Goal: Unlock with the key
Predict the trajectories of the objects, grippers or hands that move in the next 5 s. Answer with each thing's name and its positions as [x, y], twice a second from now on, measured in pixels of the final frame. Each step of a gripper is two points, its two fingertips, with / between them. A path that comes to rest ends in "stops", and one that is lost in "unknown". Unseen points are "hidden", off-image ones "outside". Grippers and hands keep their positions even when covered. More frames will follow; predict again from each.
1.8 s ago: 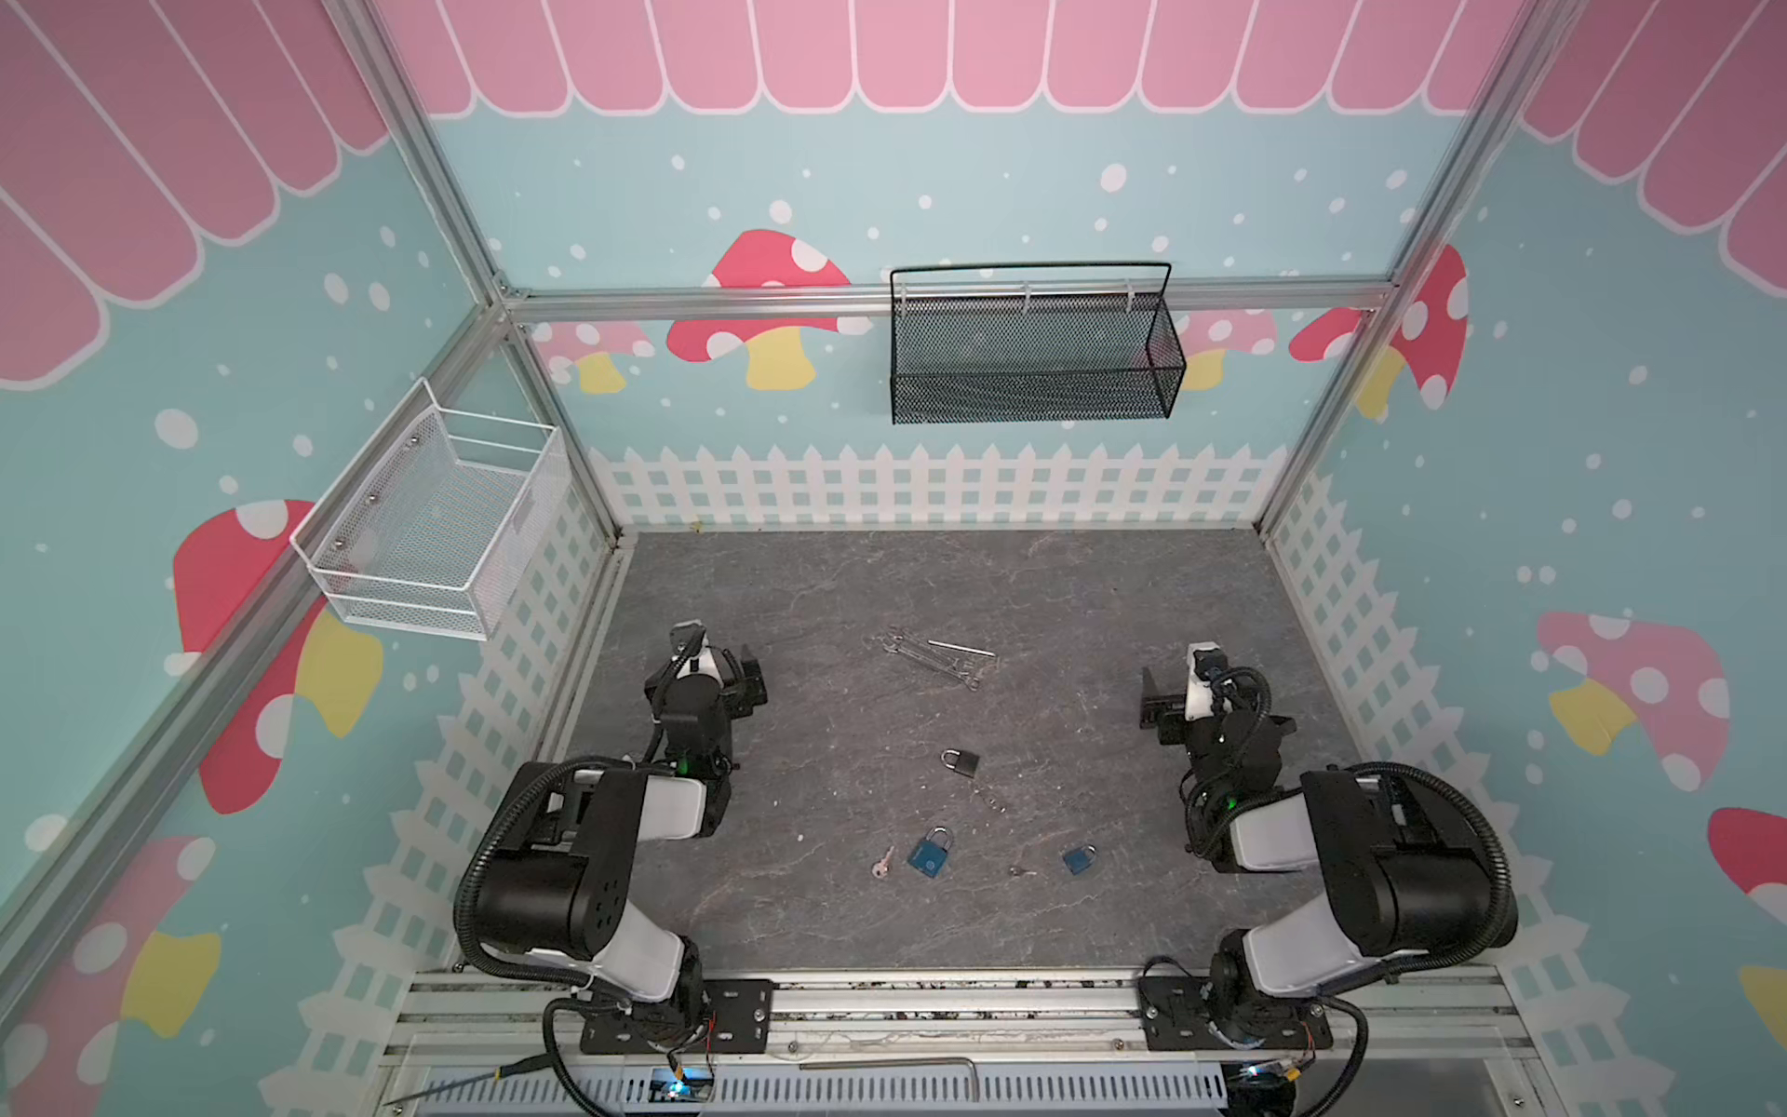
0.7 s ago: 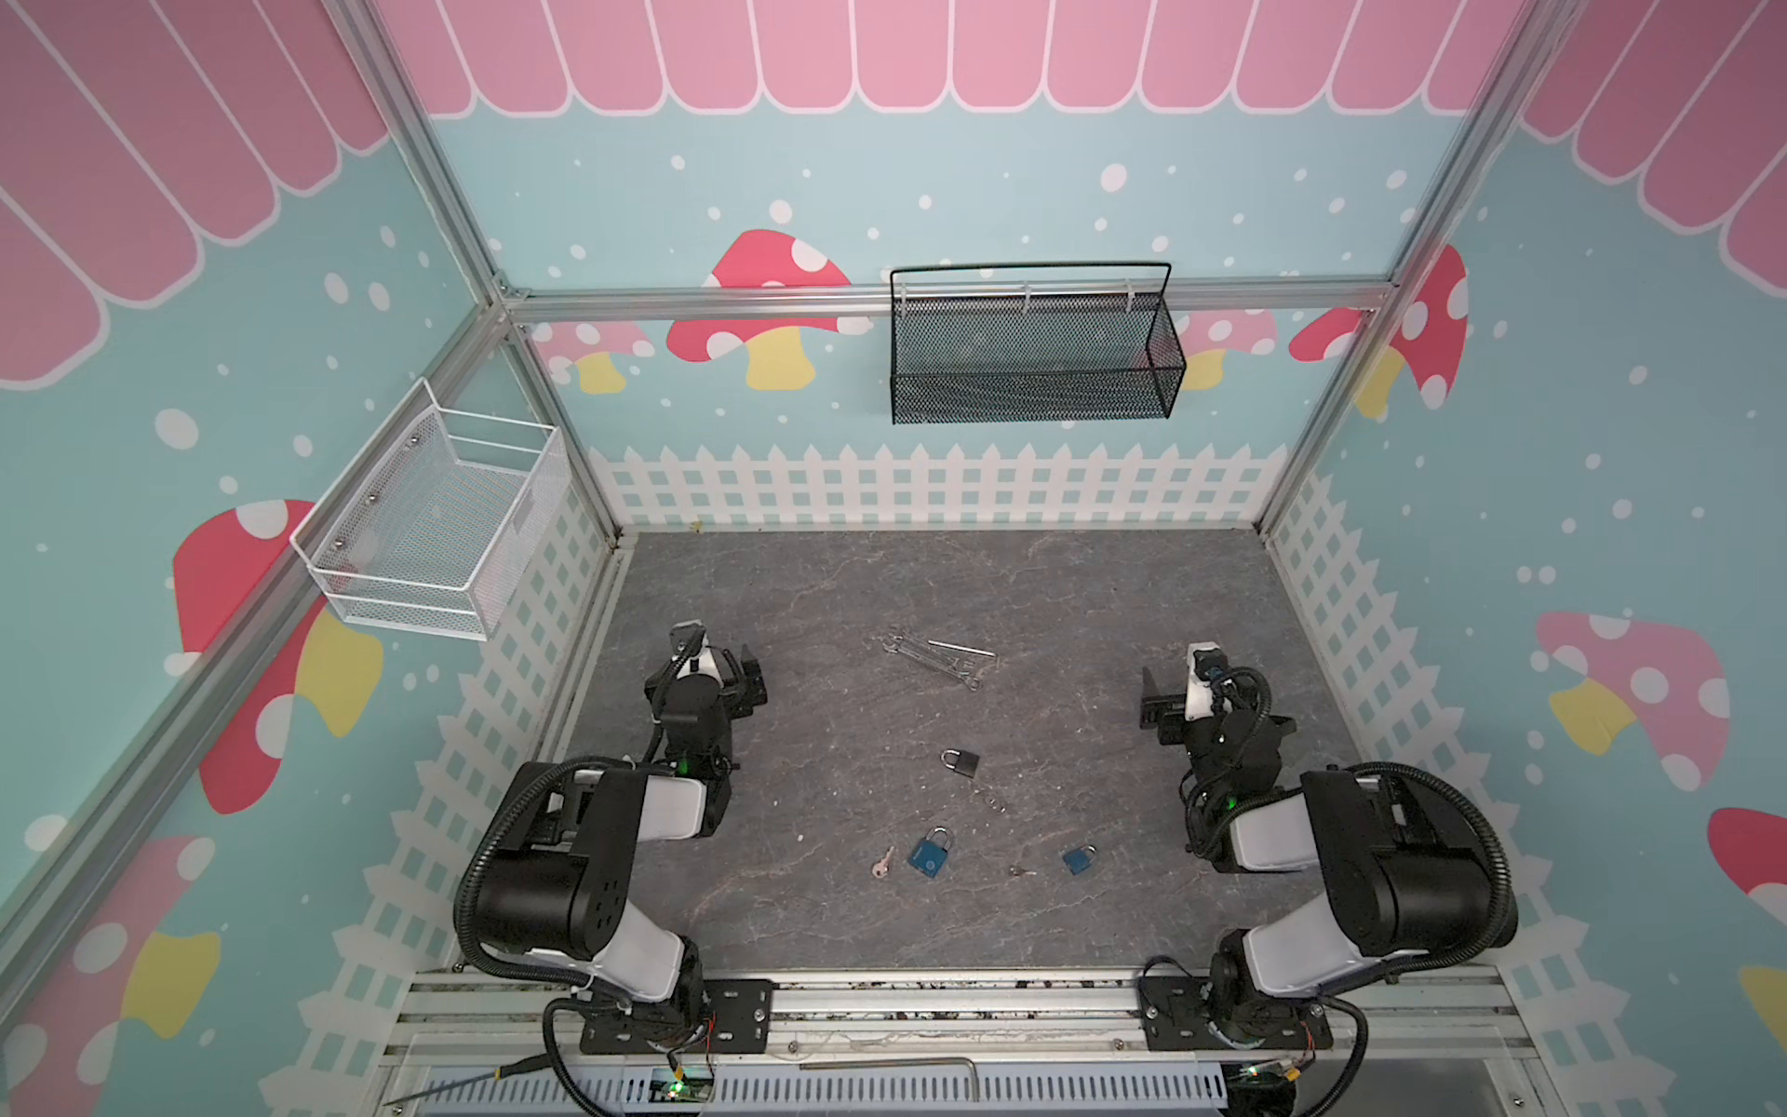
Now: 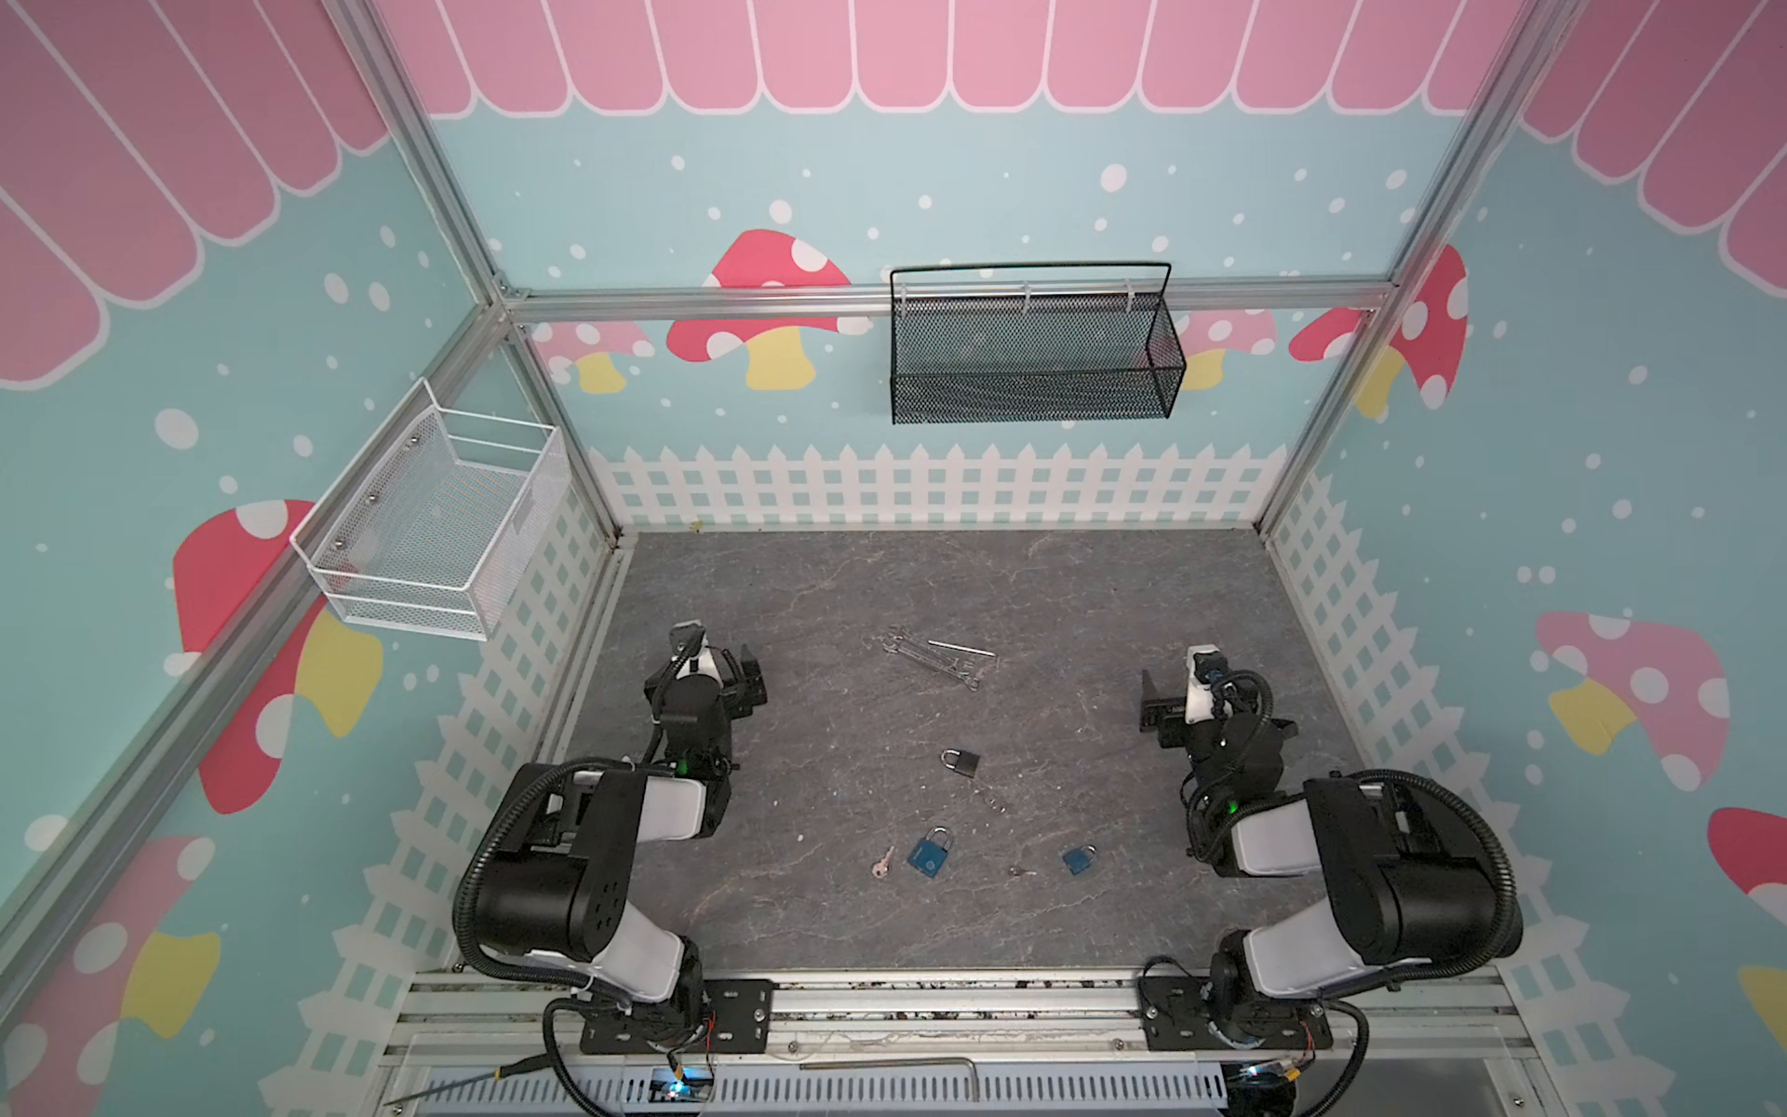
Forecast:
silver key with ring: [991, 804] [991, 804] [991, 804] [991, 804] [991, 804] [991, 804] [991, 804] [991, 804] [990, 801] [983, 758] [960, 689]
robot's left gripper: [676, 662]/[743, 649] [645, 639]/[716, 616] [664, 653]/[712, 613] [783, 698]/[838, 674] [831, 735]/[889, 717] [842, 753]/[901, 735] [845, 754]/[904, 735] [846, 755]/[904, 736] [847, 755]/[904, 734] [852, 744]/[897, 711] [889, 707]/[904, 661]
robot's right gripper: [1147, 673]/[1217, 667] [1179, 617]/[1251, 628] [1153, 640]/[1208, 664] [1035, 673]/[1091, 677] [977, 780]/[1024, 768] [988, 801]/[1018, 794] [993, 811]/[1010, 807] [991, 810]/[1003, 807] [993, 801]/[994, 800] [990, 764]/[991, 764] [964, 686]/[965, 686]

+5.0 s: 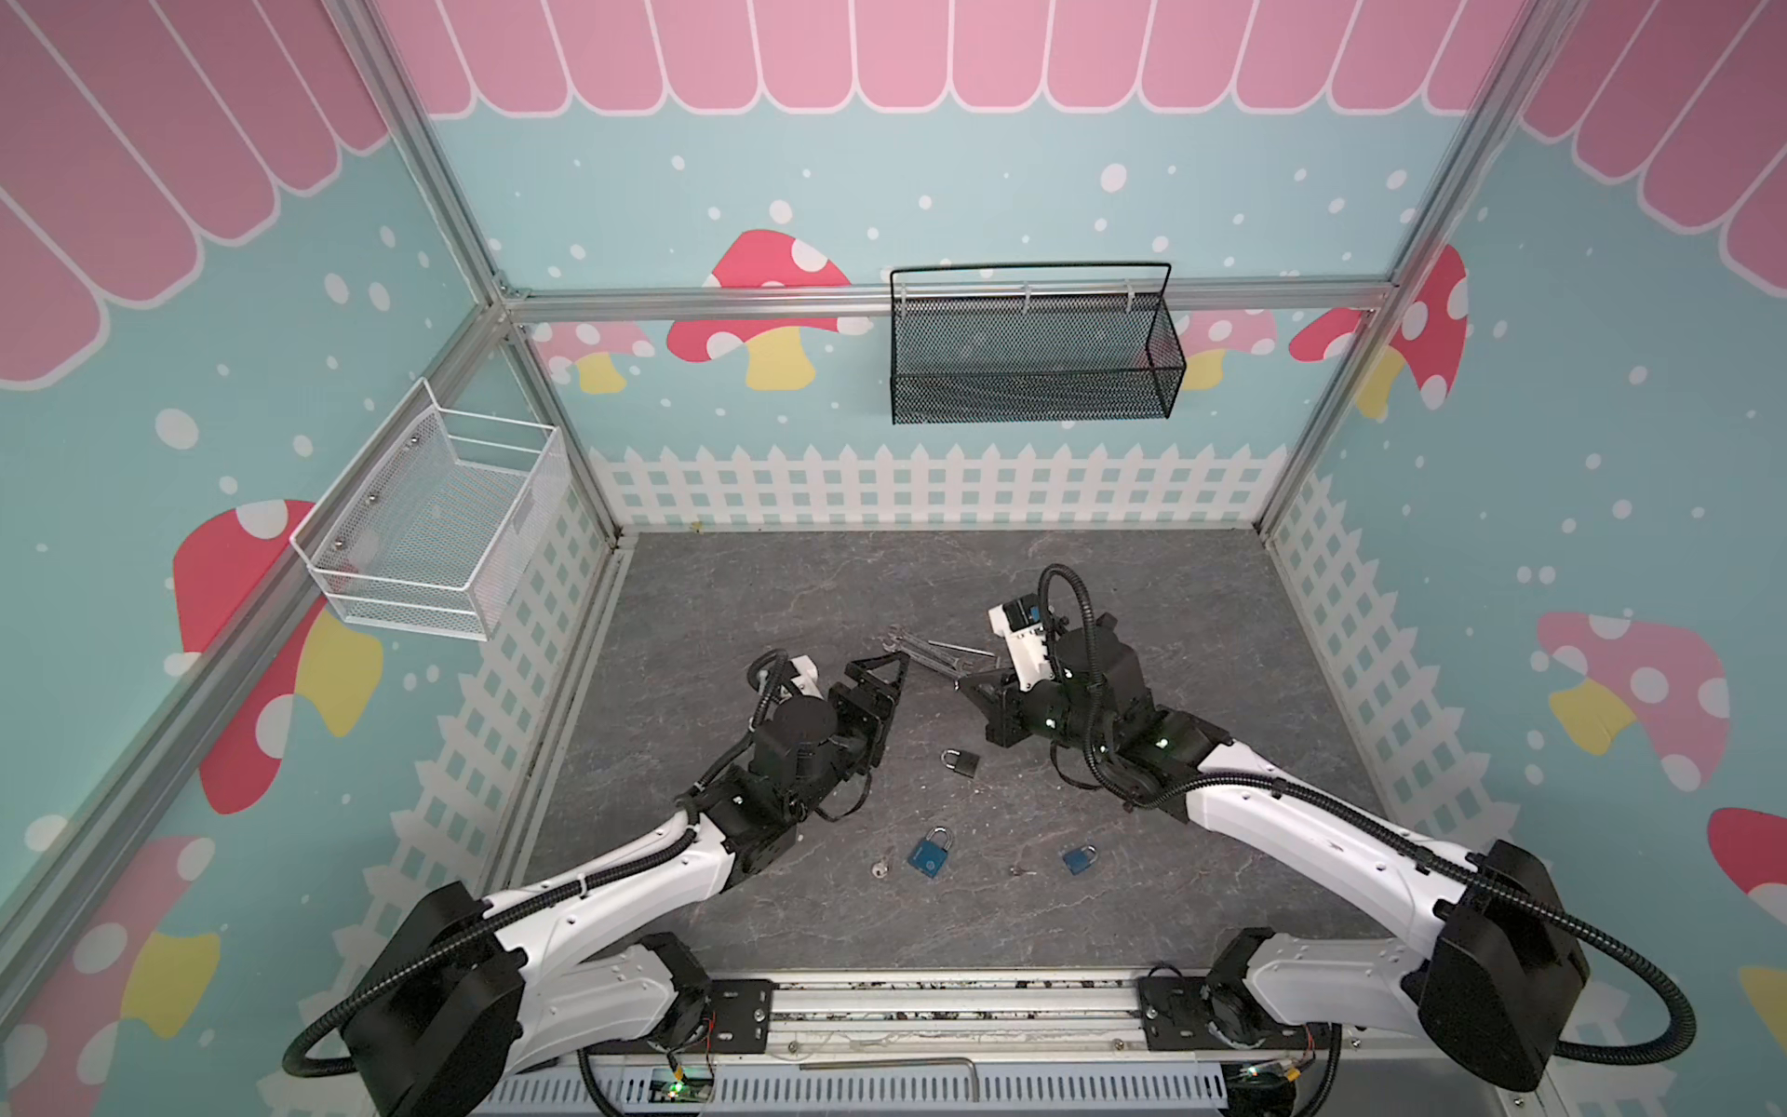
silver key with ring: [958, 684] [938, 662] [941, 665] [946, 662] [959, 661] [973, 660] stops
robot's left gripper: [893, 704]/[906, 658] [944, 671]/[939, 620] [939, 657]/[931, 623] [932, 649]/[930, 639] [929, 642]/[929, 642] [935, 638]/[935, 638] [954, 630]/[954, 630] [974, 626]/[974, 626] stops
robot's right gripper: [962, 683]/[963, 683] [939, 658]/[939, 658] [939, 662]/[940, 662] [946, 654]/[947, 654] [948, 659]/[948, 658] [955, 656]/[977, 645] [979, 663]/[990, 658] [969, 669]/[973, 668] stops

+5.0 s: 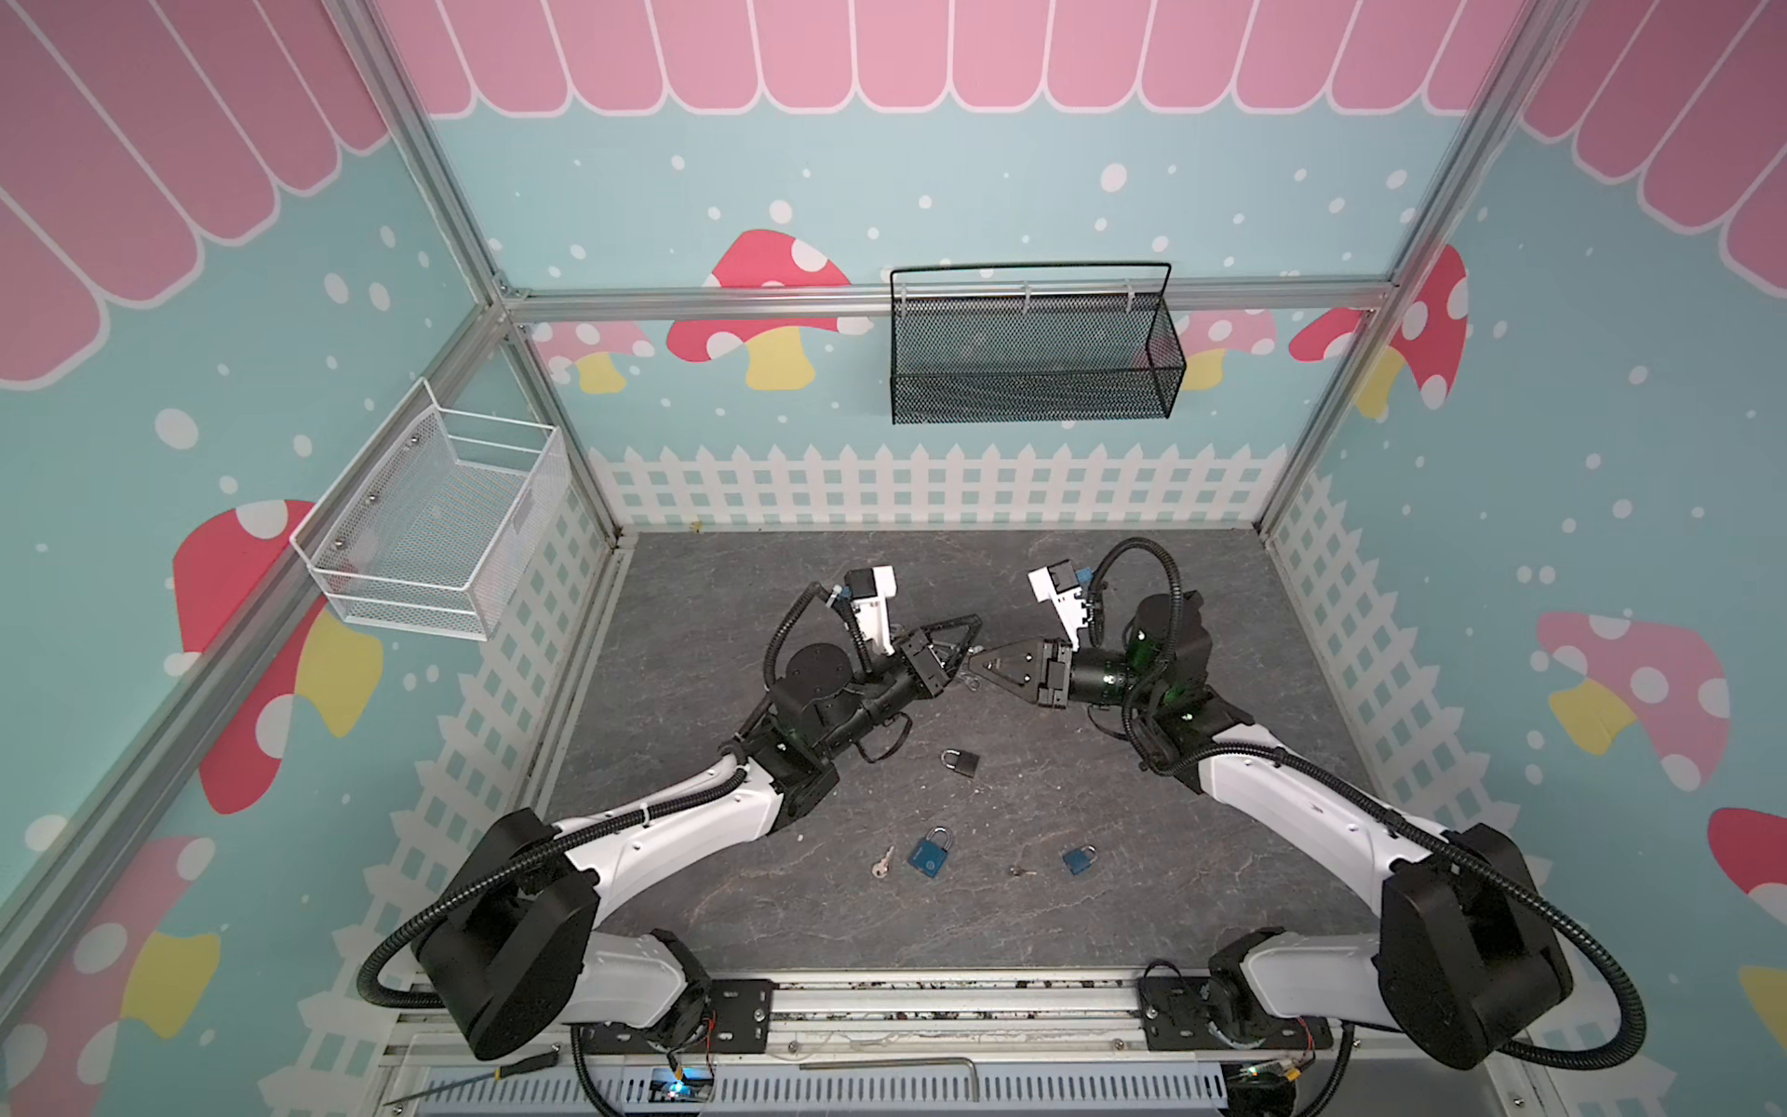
silver key with ring: [977, 659] [982, 657] [991, 659] [1017, 691] [1042, 722] [1053, 729] stops
robot's left gripper: [979, 622]/[979, 622] [981, 620]/[981, 620] [944, 628]/[965, 619] [929, 735]/[962, 718] [944, 769]/[979, 757] [954, 772]/[988, 761] [965, 756]/[999, 749] [955, 756]/[983, 753] stops
robot's right gripper: [971, 660]/[972, 660] [972, 661]/[973, 661] [993, 672]/[993, 672] [1034, 730]/[1035, 730] [1046, 735]/[1048, 735] [1056, 731]/[1058, 731] stops

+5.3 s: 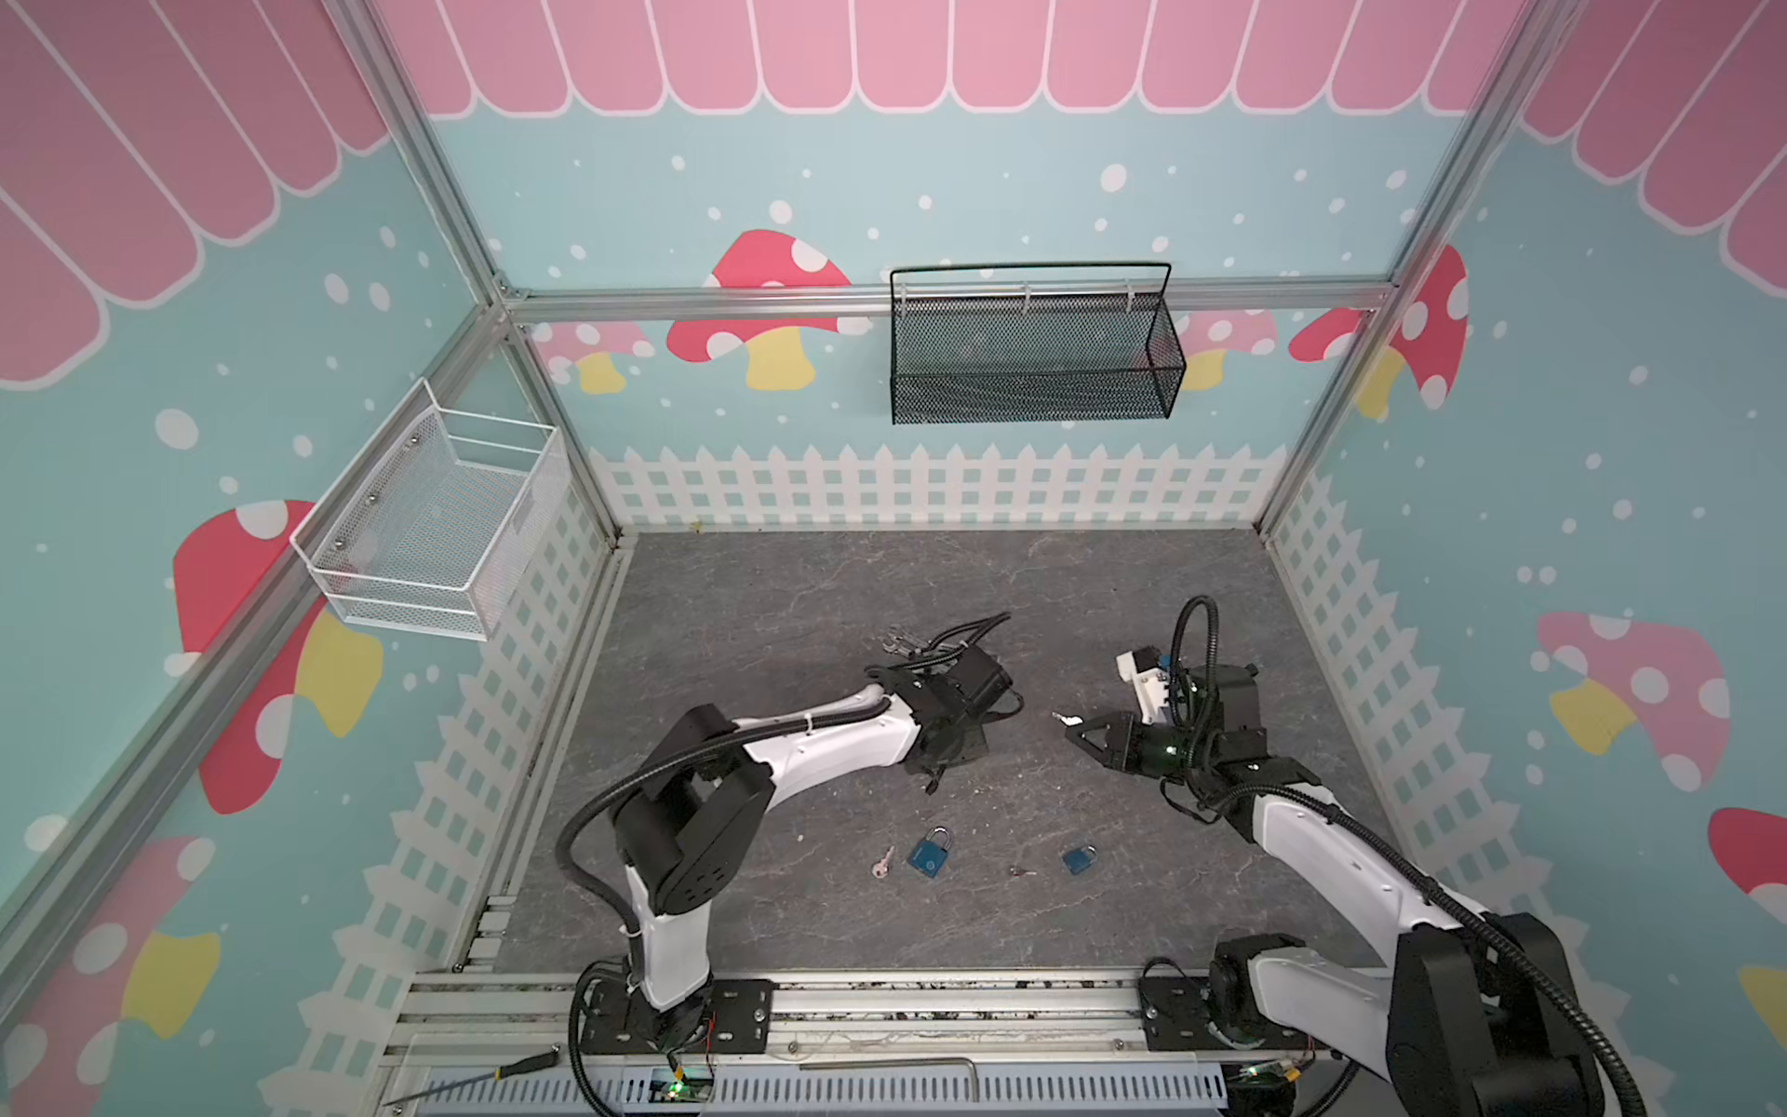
silver key with ring: [1067, 720] [1013, 715] [970, 715] [952, 717] [949, 712] [946, 708] [942, 705] stops
robot's left gripper: [943, 747]/[960, 743] [931, 719]/[941, 705] [928, 707]/[933, 690] [930, 702]/[935, 685] [933, 700]/[939, 683] [932, 702]/[938, 685] [927, 700]/[933, 684] stops
robot's right gripper: [1068, 732]/[1070, 732] [1015, 725]/[1017, 725] [972, 726]/[974, 726] [955, 726]/[957, 726] [956, 718]/[959, 717] [955, 717]/[957, 717] [947, 715]/[949, 714] [937, 712]/[940, 712] stops

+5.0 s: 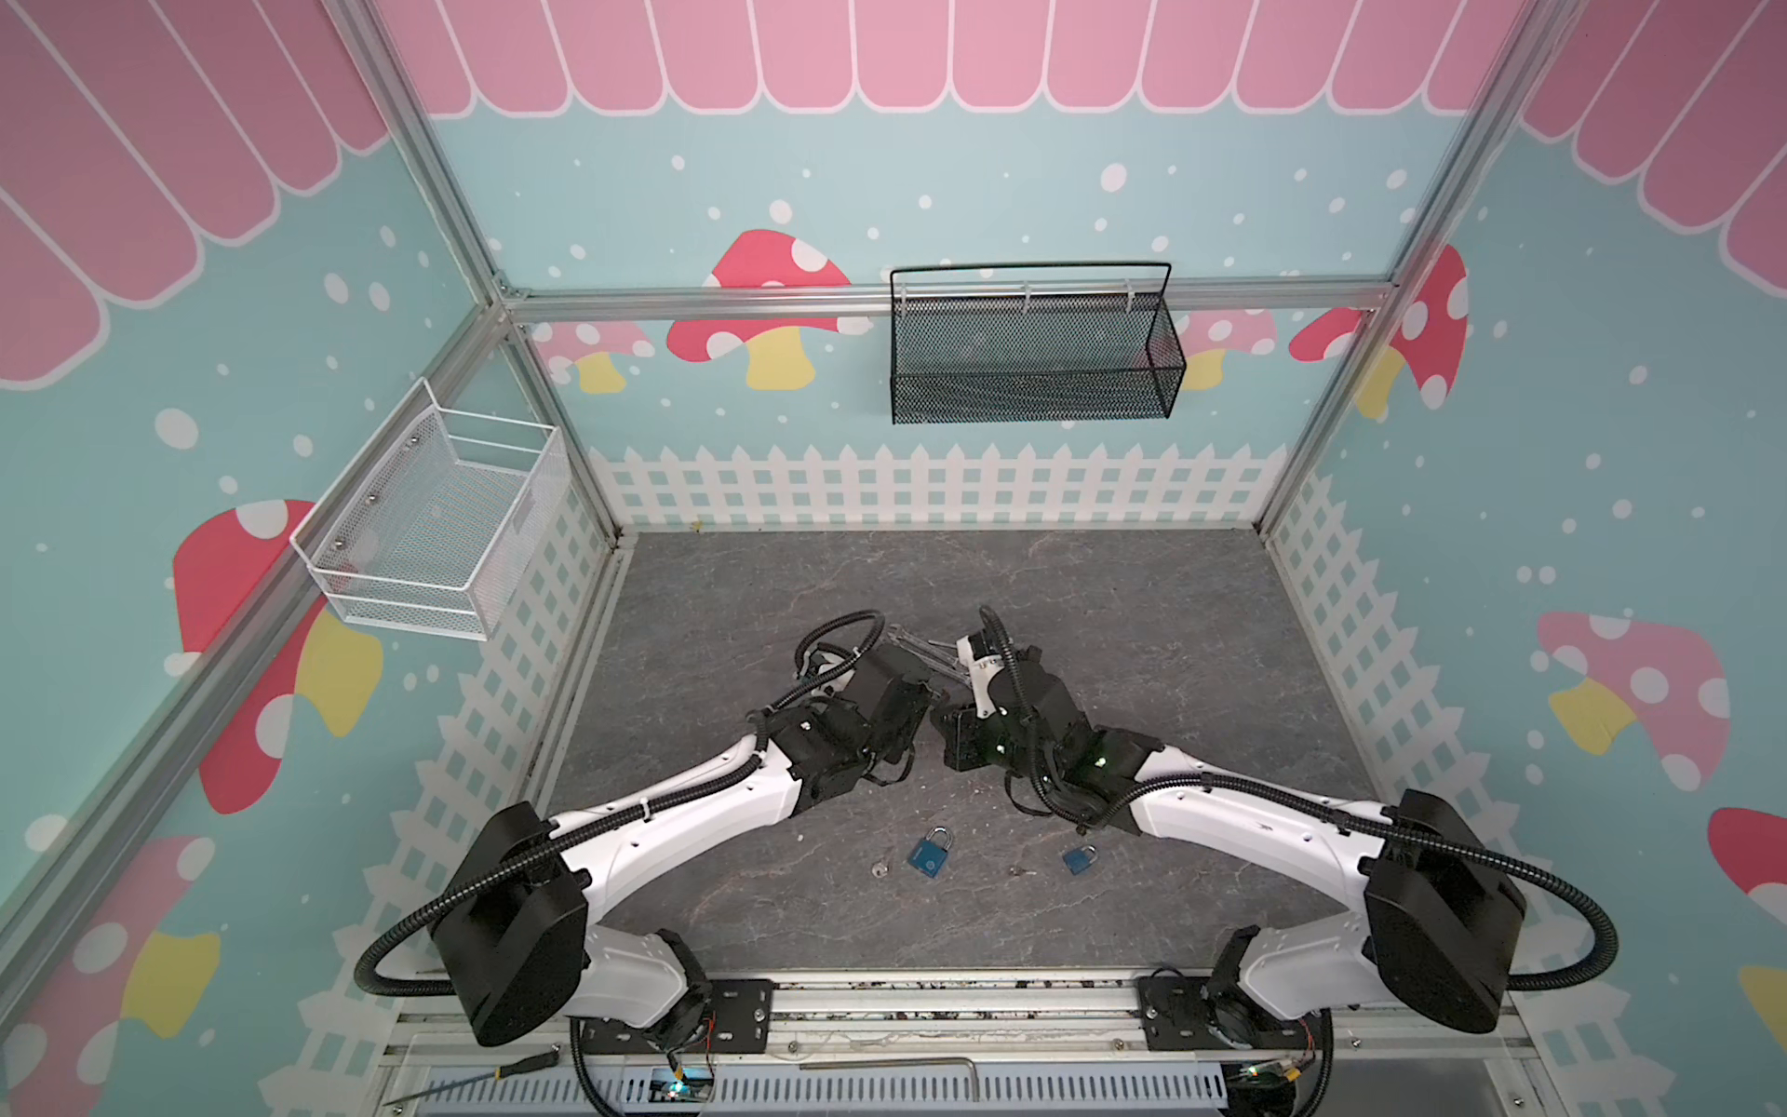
silver key with ring: [930, 704] [919, 709] [902, 715] stops
robot's left gripper: [915, 697]/[923, 681] [900, 705]/[905, 688] [878, 720]/[884, 703] [879, 711]/[883, 693] [879, 704]/[887, 687] [869, 699]/[881, 684] [872, 703]/[885, 689] [875, 707]/[889, 694] [885, 709]/[898, 696] [889, 720]/[899, 705] [885, 726]/[893, 710]
robot's right gripper: [932, 715]/[934, 715] [922, 722]/[924, 721] [899, 735]/[902, 735] [891, 733]/[893, 732] [892, 732]/[894, 731] [888, 731]/[890, 730] [891, 733]/[893, 732] [894, 735]/[897, 735] stops

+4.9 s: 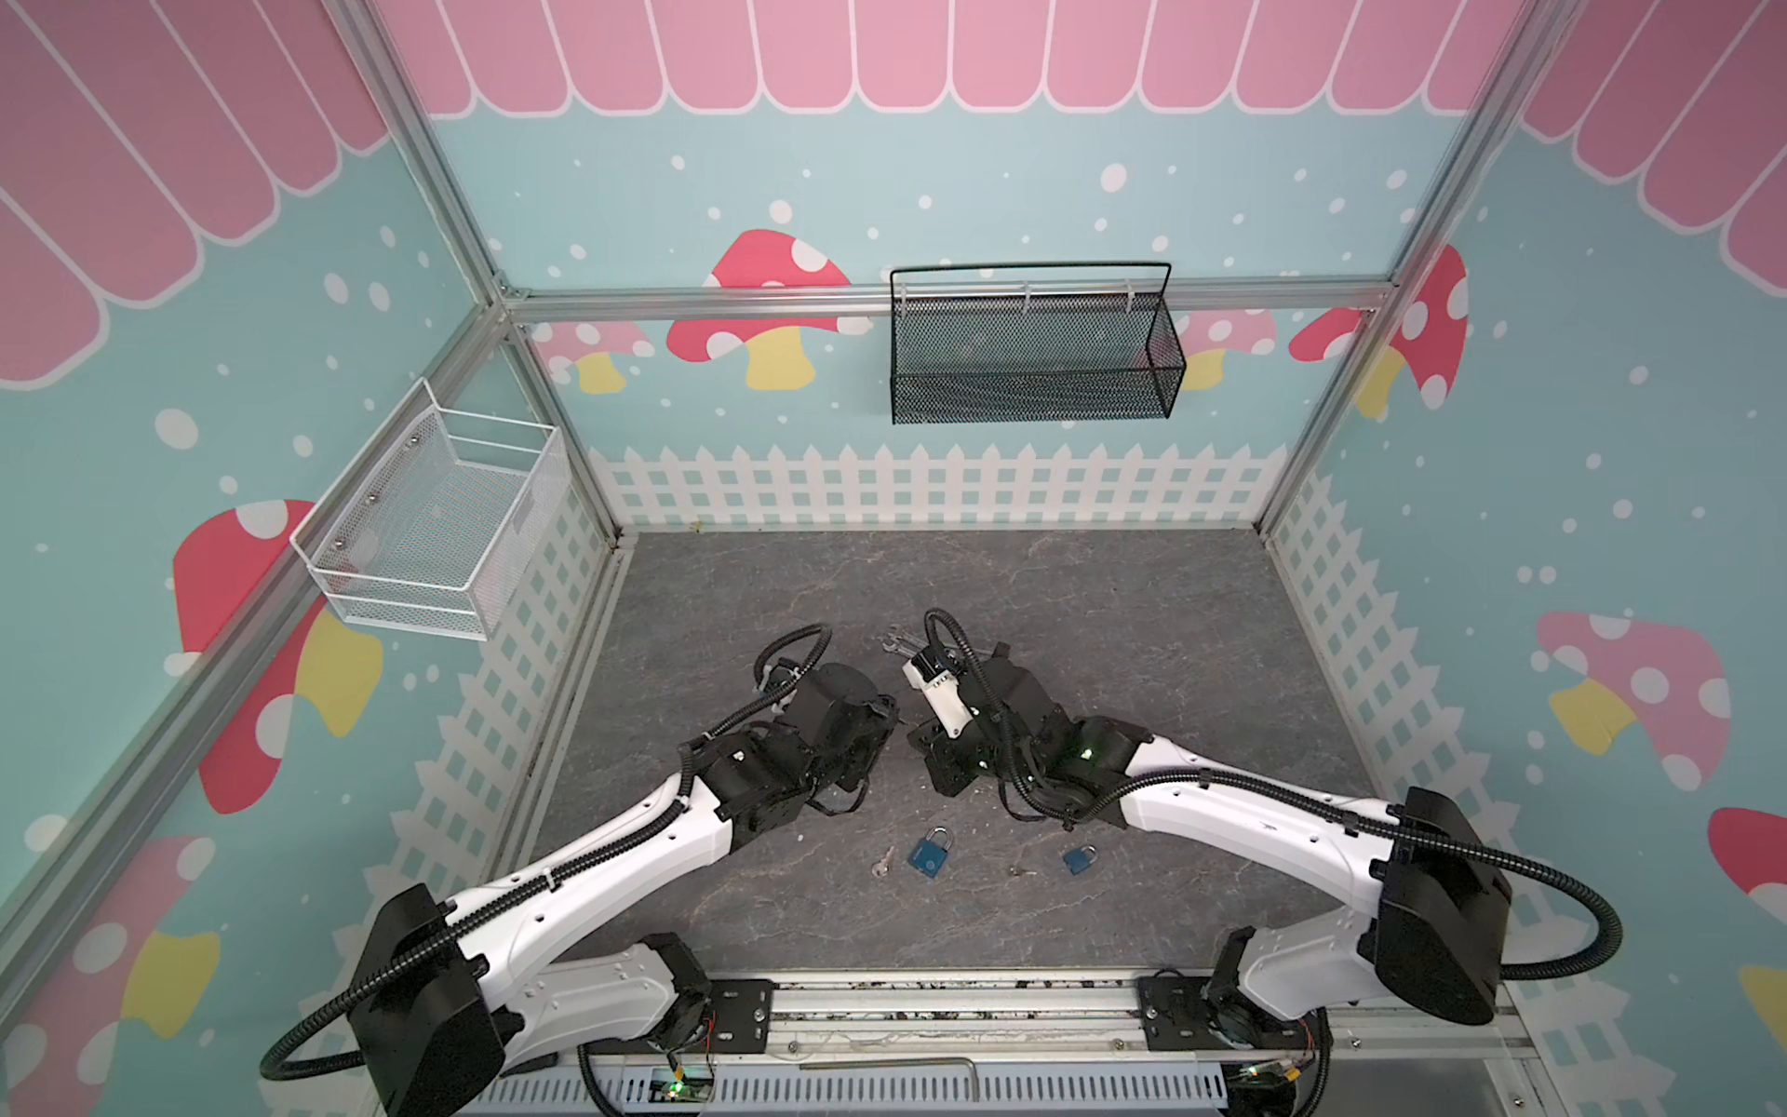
small black padlock: [891, 723] [882, 720] [877, 714] [871, 707] [866, 701] [866, 696] [859, 692] [855, 690] [861, 692] [866, 690] [872, 678]
silver key with ring: [905, 729] [893, 720] [888, 715] [882, 709] [877, 704] [877, 699] [868, 695] [863, 693] [866, 695] [872, 693] [879, 681]
robot's left gripper: [886, 724]/[894, 708] [878, 729]/[882, 711] [870, 724]/[873, 706] [867, 713]/[868, 696] [860, 704]/[861, 686] [861, 696]/[861, 678] [852, 691]/[853, 674] [847, 682]/[850, 665] [851, 690]/[855, 673] [860, 690]/[864, 673] [870, 679]/[872, 663]
robot's right gripper: [910, 735]/[911, 733] [898, 725]/[900, 724] [890, 724]/[893, 722] [886, 716]/[888, 714] [879, 710]/[881, 708] [880, 707]/[882, 705] [870, 704]/[872, 703] [862, 700]/[864, 699] [864, 705]/[867, 703] [867, 698]/[869, 696] [876, 686]/[877, 686]

